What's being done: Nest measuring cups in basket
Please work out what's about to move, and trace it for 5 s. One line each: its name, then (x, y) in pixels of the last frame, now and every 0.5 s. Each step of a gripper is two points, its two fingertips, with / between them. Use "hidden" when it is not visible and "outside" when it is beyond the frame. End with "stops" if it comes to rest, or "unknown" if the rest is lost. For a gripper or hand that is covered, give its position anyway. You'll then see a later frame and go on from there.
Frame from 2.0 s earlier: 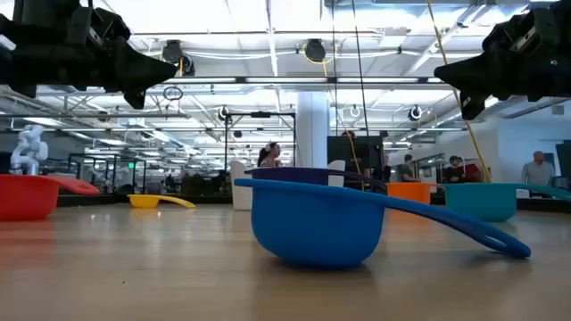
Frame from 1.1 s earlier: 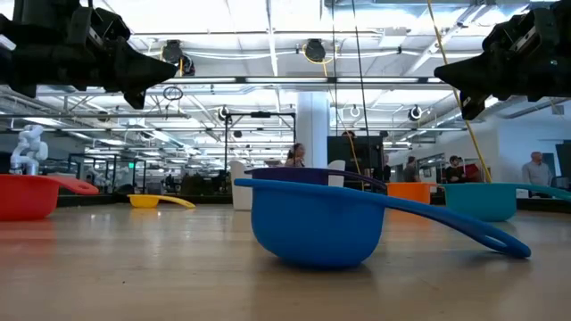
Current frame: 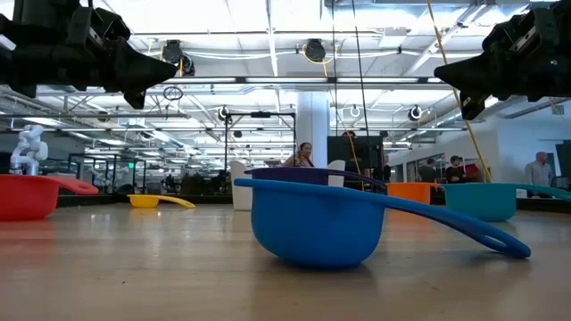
robot's right gripper: (436, 85)/(436, 85) (436, 85)/(436, 85) (436, 85)/(436, 85) (436, 85)/(436, 85) (436, 85)/(436, 85) (436, 85)/(436, 85) (436, 85)/(436, 85) (436, 83)/(436, 83) (436, 69)/(436, 69) (430, 65)/(430, 65) (418, 83)/(418, 83)

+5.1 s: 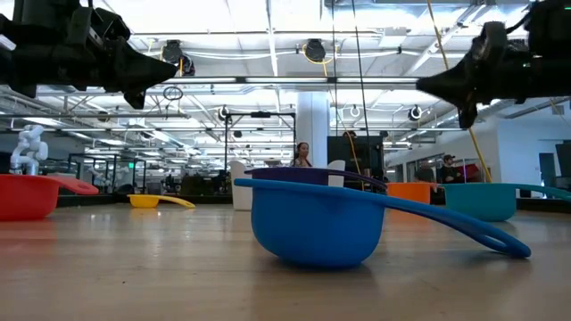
orange measuring cup: (410, 193) (410, 193) (410, 193) (410, 193) (410, 193) (408, 193) (403, 193) (399, 192) (396, 190) (400, 186) (423, 193)
robot's right gripper: (415, 86)/(415, 86) (408, 73)/(409, 77) (430, 120)/(432, 122) (446, 156)/(447, 156) (439, 180)/(436, 177) (432, 190)/(428, 185) (436, 196)/(431, 193) (423, 193)/(422, 190) (426, 193)/(426, 192) (423, 192)/(422, 191) (438, 194)/(431, 191)

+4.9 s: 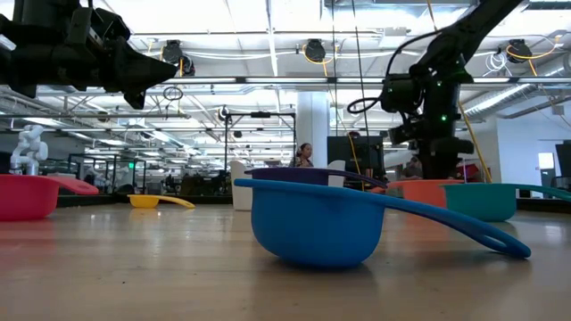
orange measuring cup: (423, 193) (424, 193) (424, 193) (425, 193) (425, 193) (425, 193) (425, 193) (425, 193) (433, 193) (401, 150) (347, 82)
robot's left gripper: (178, 70)/(177, 69) (178, 70)/(177, 68) (178, 70)/(177, 68) (178, 70)/(177, 69) (178, 70)/(177, 69) (178, 70)/(177, 69) (178, 70)/(177, 69) (178, 70)/(177, 69) (178, 70)/(177, 69) (181, 72)/(180, 69) (202, 54)/(201, 30)
robot's right gripper: (434, 194)/(429, 191) (474, 194)/(463, 191) (472, 178)/(464, 176) (438, 157)/(437, 159) (402, 140)/(406, 148) (406, 150)/(411, 157) (435, 173)/(441, 177) (438, 181)/(445, 183) (446, 193)/(447, 193) (406, 148)/(406, 148) (351, 85)/(351, 85)

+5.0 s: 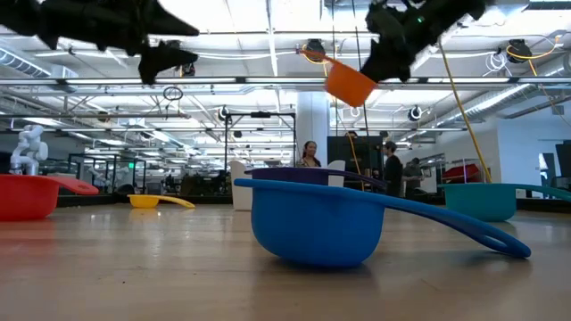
orange measuring cup: (347, 82) (321, 84) (308, 85) (299, 86) (291, 85) (286, 77) (283, 66) (285, 41) (286, 17) (291, 9) (293, 10)
robot's left gripper: (202, 54)/(201, 30) (232, 73)/(237, 47) (261, 73)/(267, 47) (275, 92)/(282, 67) (274, 88)/(275, 84) (273, 81)/(273, 81) (268, 65)/(268, 65) (269, 18)/(269, 18) (286, 18)/(286, 18) (287, 8)/(287, 8) (289, 11)/(289, 10)
robot's right gripper: (351, 85)/(351, 85) (326, 74)/(326, 74) (299, 74)/(299, 74) (298, 75)/(298, 75) (294, 68)/(294, 68) (298, 52)/(302, 44) outside (338, 19)/(347, 29) (290, 45)/(301, 59) (280, 27)/(282, 45) (280, 51)/(282, 67)

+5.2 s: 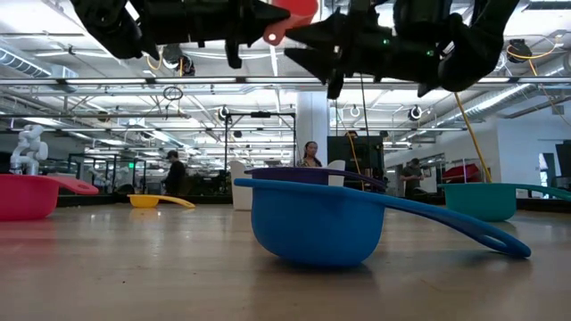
orange measuring cup: (293, 11) (293, 10) (293, 8) (294, 4) (295, 3) (297, 3) (303, 17) (311, 55) (306, 82) (294, 91) (295, 83)
robot's left gripper: (289, 11)/(289, 11) (289, 10)/(289, 10) (289, 7)/(289, 7) (289, 7)/(289, 7) (290, 5)/(290, 5) (290, 6)/(290, 5) (277, 28)/(282, 17) (259, 40)/(260, 56) (265, 40)/(263, 64) (275, 63)/(269, 90) (279, 68)/(274, 87)
robot's right gripper: (282, 36)/(283, 53) (276, 10)/(276, 28) (272, 13)/(272, 24) (267, 40)/(267, 49) (270, 25)/(272, 39) (270, 27)/(270, 28) (288, 32)/(288, 32) (309, 73)/(309, 73) (312, 85)/(312, 85) (305, 74)/(305, 74) (309, 60)/(309, 60)

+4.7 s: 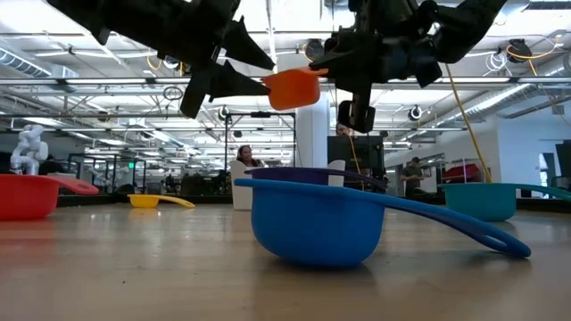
orange measuring cup: (294, 88) (295, 79) (295, 77) (290, 76) (279, 69) (273, 74) (285, 107) (294, 127) (292, 142) (296, 171) (299, 184)
robot's left gripper: (276, 66)/(271, 89) (278, 72)/(275, 84) (275, 80)/(275, 81) (271, 79)/(271, 79) (259, 70)/(259, 70) (257, 46)/(257, 45) (283, 102)/(284, 101) (287, 113)/(288, 113) (289, 116)/(290, 116) (288, 117)/(292, 114) (268, 26)/(270, 21)
robot's right gripper: (308, 67)/(308, 67) (307, 51)/(307, 51) (305, 46)/(305, 49) (309, 40)/(307, 72) (319, 63)/(318, 91) (335, 71)/(339, 83) (351, 64)/(355, 73) (352, 69)/(356, 79) (351, 69)/(356, 78) (351, 68)/(356, 78) (356, 61)/(358, 72)

